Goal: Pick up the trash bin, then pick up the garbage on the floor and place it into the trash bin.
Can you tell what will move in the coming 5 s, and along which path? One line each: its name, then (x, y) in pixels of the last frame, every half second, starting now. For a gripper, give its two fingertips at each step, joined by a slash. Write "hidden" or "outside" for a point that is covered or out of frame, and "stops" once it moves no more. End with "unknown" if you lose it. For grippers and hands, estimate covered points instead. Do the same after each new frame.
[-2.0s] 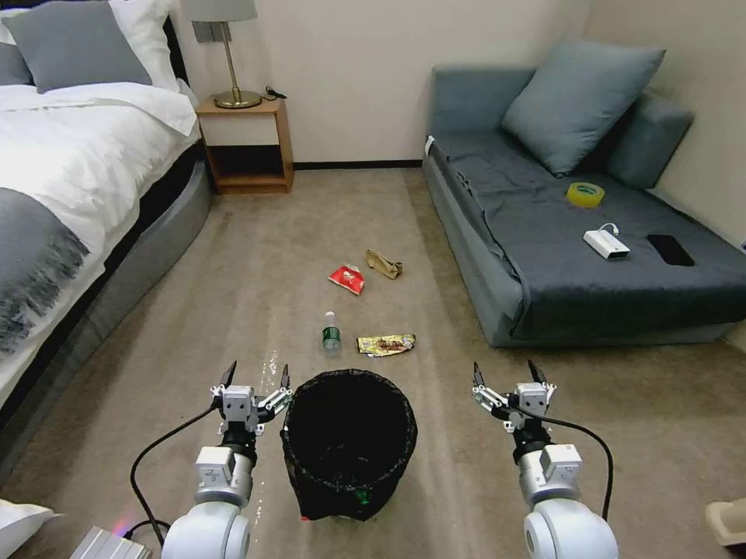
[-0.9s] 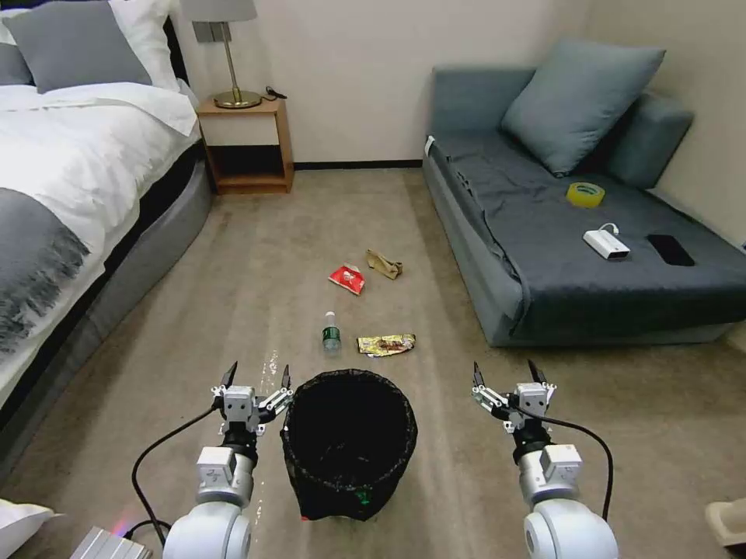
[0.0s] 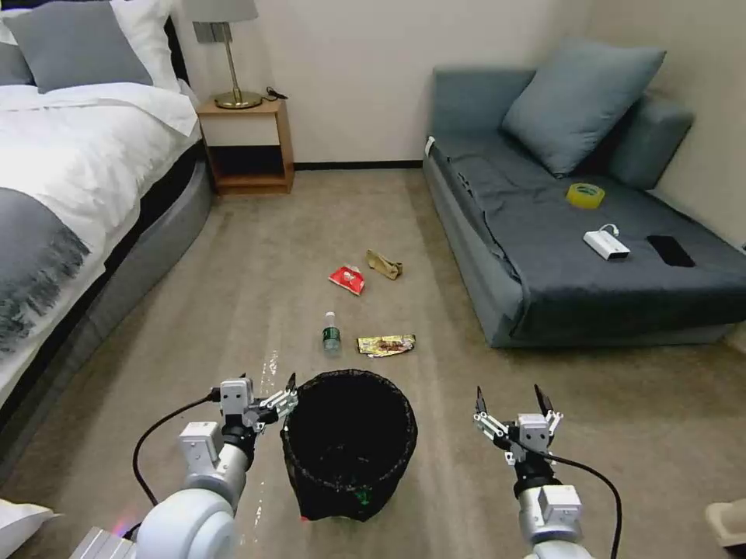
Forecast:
black-lined trash bin: (349, 444) (349, 444) (349, 444) (348, 450) (340, 443) (331, 432) (322, 422) (310, 412) (296, 403) (282, 394) (266, 384)
yellow foil wrapper: (386, 345) (386, 345) (386, 345) (386, 345) (386, 345) (386, 345) (386, 345) (386, 348) (386, 353) (386, 358) (387, 367)
plastic bottle with green label: (331, 334) (331, 334) (331, 334) (331, 334) (331, 334) (331, 334) (331, 334) (331, 337) (330, 342) (330, 346) (328, 356)
red and white snack bag: (346, 278) (346, 278) (346, 278) (346, 278) (346, 278) (346, 278) (346, 278) (346, 280) (346, 284) (346, 287) (346, 294)
robot's left gripper: (243, 380)/(295, 378) (248, 413)/(296, 411) (267, 426)/(304, 425) (288, 429)/(299, 428) (292, 429)/(295, 429) (287, 408)/(290, 408) (272, 393)/(274, 393) (254, 384)/(256, 384) (237, 375)/(239, 374) (221, 368)/(224, 368) (204, 362)/(207, 361)
robot's right gripper: (536, 392)/(480, 393) (536, 388)/(479, 390) (525, 390)/(469, 392) (526, 388)/(471, 388) (528, 386)/(472, 385) (524, 385)/(469, 384) (496, 390)/(442, 397) (492, 393)/(439, 402) (490, 392)/(437, 401) (485, 394)/(432, 405) (483, 395)/(430, 406)

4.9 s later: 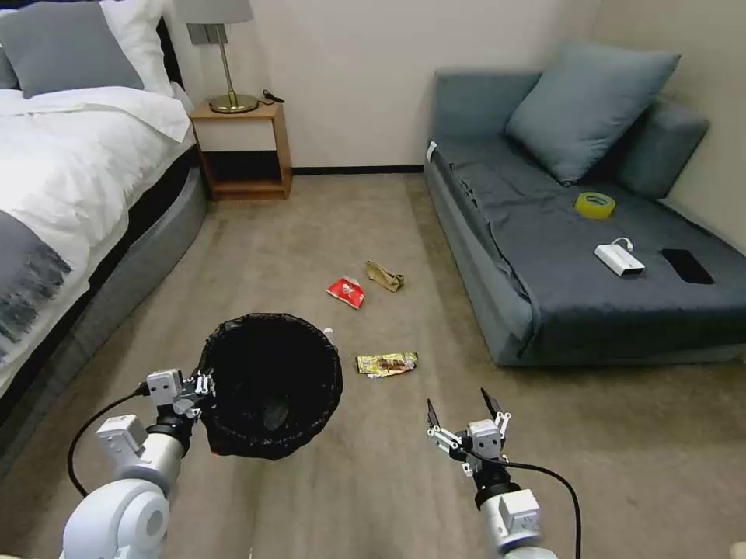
black-lined trash bin: (270, 385) (249, 380) (237, 376) (242, 376) (248, 376) (253, 375) (252, 370) stops
yellow foil wrapper: (387, 365) (386, 378) (388, 432) (389, 438) (390, 445) stops
plastic bottle with green label: (329, 353) (328, 367) (321, 417) (320, 423) (320, 429) stops
red and white snack bag: (346, 292) (345, 302) (343, 337) (342, 341) (342, 345) stops
robot's left gripper: (209, 363)/(211, 363) (185, 359)/(188, 358) (177, 356)/(180, 356) (183, 352)/(186, 352) (190, 351)/(192, 350) (195, 350)/(198, 349) (202, 344)/(205, 343) (194, 340)/(196, 339) stops
robot's right gripper: (483, 395)/(430, 405) (480, 398)/(427, 409) (472, 399)/(420, 411) (466, 423)/(421, 421) (412, 459)/(377, 441) (430, 459)/(393, 443) (435, 463)/(397, 452) (425, 457)/(389, 449) stops

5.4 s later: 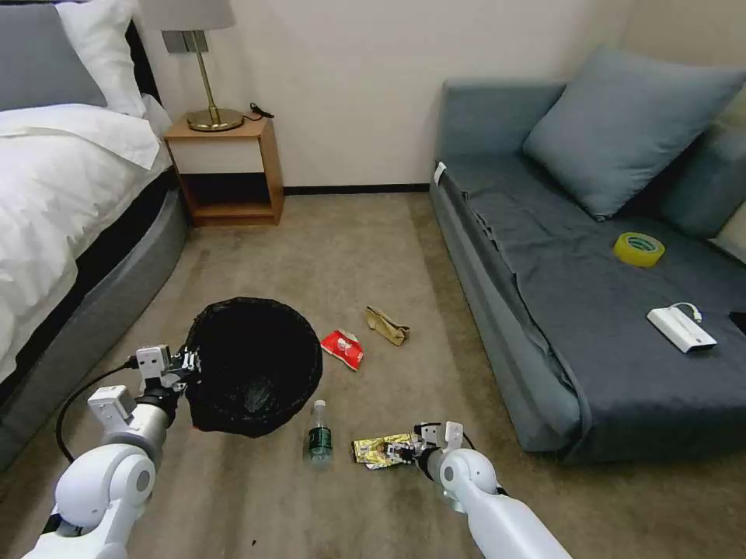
black-lined trash bin: (253, 367) (253, 368) (252, 369) (259, 376) (267, 383) (273, 384) (279, 385) (277, 385) (240, 381) (202, 378) (188, 377)
yellow foil wrapper: (390, 450) (382, 449) (376, 449) (388, 400) (392, 353) (355, 368) (319, 382) (283, 394) (251, 398) (220, 401) (208, 400)
robot's left gripper: (197, 341)/(199, 341) (197, 342)/(200, 342) (195, 344)/(198, 343) (198, 348)/(200, 348) (212, 357)/(214, 357) (232, 364)/(234, 364) (235, 365)/(237, 365) (221, 355)/(223, 355) (178, 354)/(181, 353) (140, 358)/(142, 357) (113, 355)/(116, 354)
robot's right gripper: (420, 456)/(385, 449) (413, 454)/(393, 450) (400, 454)/(398, 453) (402, 424)/(402, 424) (428, 338)/(428, 338) (379, 335)/(378, 335) (328, 380)/(328, 380) (300, 380)/(286, 390) (326, 342)/(289, 363) (334, 402)/(296, 426) (340, 419)/(304, 437)

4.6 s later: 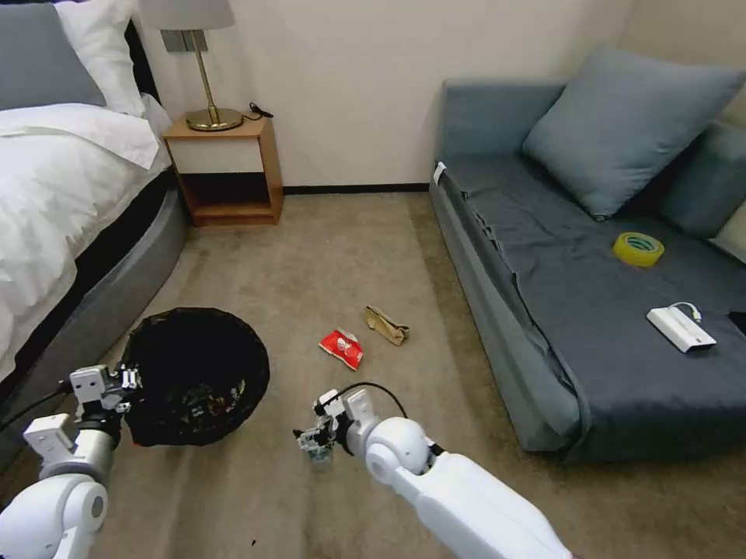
black-lined trash bin: (195, 377) (186, 377) (177, 376) (176, 378) (176, 380) (202, 384) (231, 387) (264, 388) (275, 388) stops
yellow foil wrapper: (213, 402) (207, 400) (200, 398) (199, 401) (199, 402) (225, 407) (252, 410) (278, 410) hidden hidden hidden
plastic bottle with green label: (319, 434) (319, 434) (319, 434) (311, 437) (310, 433) (341, 365) (329, 313) (282, 355) (274, 379) (274, 398) (270, 413)
robot's left gripper: (133, 357)/(136, 356) (112, 355)/(115, 354) (111, 356)/(114, 356) (110, 360)/(112, 359) (109, 361)/(112, 360) (120, 363)/(122, 362) (170, 365)/(172, 364) (200, 361)/(202, 360) (224, 361)/(226, 361) (222, 361)/(224, 361) (217, 359)/(219, 358)
robot's right gripper: (333, 410)/(295, 433) (342, 421)/(307, 439) (330, 429)/(295, 449) (329, 438)/(303, 455) (322, 439)/(311, 446) (334, 421)/(327, 425) (352, 320)/(343, 323) (303, 341)/(293, 347) (288, 398)/(279, 406) (301, 391)/(272, 417) (356, 361)/(313, 390)

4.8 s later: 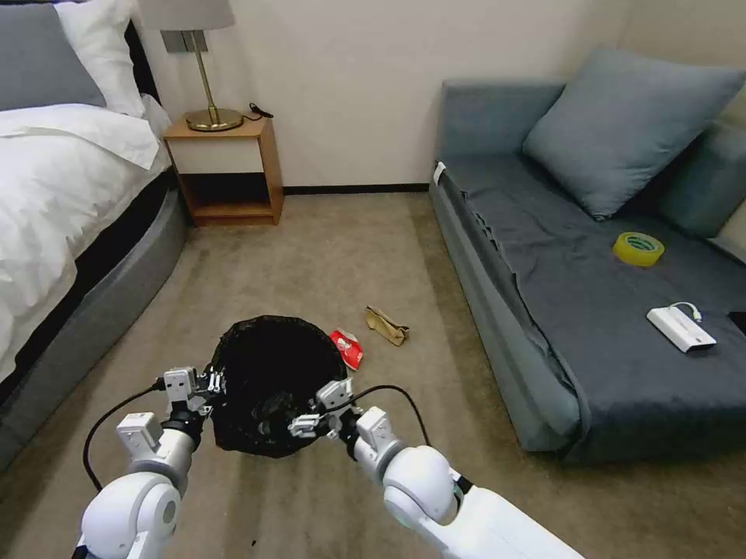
black-lined trash bin: (279, 387) (269, 382) (259, 378) (254, 377) (251, 377) (243, 375) (235, 373) (224, 371) (217, 368) (209, 368) (197, 369)
yellow foil wrapper: hidden hidden (287, 397) (284, 397) (281, 396) (275, 394) (268, 392) (258, 390) (252, 387) (244, 386) (234, 387)
plastic bottle with green label: (273, 413) (265, 411) (257, 409) (253, 408) (249, 408) (242, 406) (234, 404) (224, 401) (217, 399) (209, 398) (198, 399)
red and white snack bag: (342, 348) (342, 348) (342, 348) (342, 348) (342, 348) (341, 354) (340, 360) (338, 385) (336, 417) (335, 437) (336, 437)
robot's left gripper: (222, 360)/(225, 360) (210, 355)/(212, 355) (199, 353)/(201, 353) (196, 354)/(198, 354) (191, 354)/(194, 354) (186, 353)/(188, 353) (174, 351)/(176, 351) (161, 349)/(163, 349) (159, 348)/(162, 348) (146, 348)/(149, 347) (137, 347)/(139, 346)
robot's right gripper: (321, 378)/(280, 410) (403, 361)/(358, 385) (427, 368)/(378, 385) (425, 372)/(375, 389) (422, 372)/(372, 389) (421, 372)/(371, 390) (421, 372)/(371, 391) (417, 374)/(368, 393) (410, 377)/(362, 397) (379, 384)/(337, 409) (355, 413)/(318, 433)

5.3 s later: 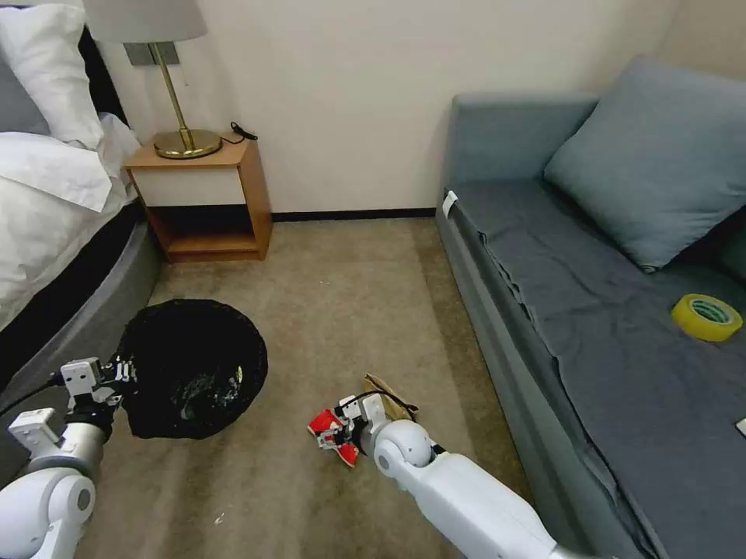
black-lined trash bin: (191, 369) (189, 372) (189, 374) (188, 375) (195, 377) (214, 378) (234, 379) (249, 380) (261, 381) (259, 381) (253, 377)
yellow foil wrapper: (228, 387) (226, 389) (226, 390) (225, 391) (232, 394) (249, 395) hidden hidden hidden (291, 398) (284, 394)
plastic bottle with green label: (194, 398) (191, 401) (191, 403) (191, 404) (199, 407) (216, 408) (233, 408) (245, 409) (255, 410) (255, 408) (249, 403)
red and white snack bag: (336, 437) (336, 437) (336, 437) (336, 432) (346, 412) (354, 356) (330, 336) (284, 357) (249, 379) (251, 407) (245, 409)
robot's left gripper: (131, 348)/(133, 348) (127, 351)/(130, 351) (127, 353)/(130, 353) (126, 355)/(129, 355) (131, 357)/(134, 356) (150, 358)/(153, 358) (183, 356)/(186, 355) (199, 357)/(201, 357) (203, 356)/(206, 355) (203, 356)/(206, 355) (194, 352)/(197, 352)
robot's right gripper: (351, 419)/(314, 435) (365, 424)/(330, 440) (362, 433)/(337, 445) (350, 438)/(343, 441) (350, 431)/(350, 431) (369, 375)/(369, 375) (323, 329)/(323, 329) (266, 377)/(266, 377) (272, 391)/(264, 398) (314, 371)/(281, 396) (420, 366)/(374, 386)

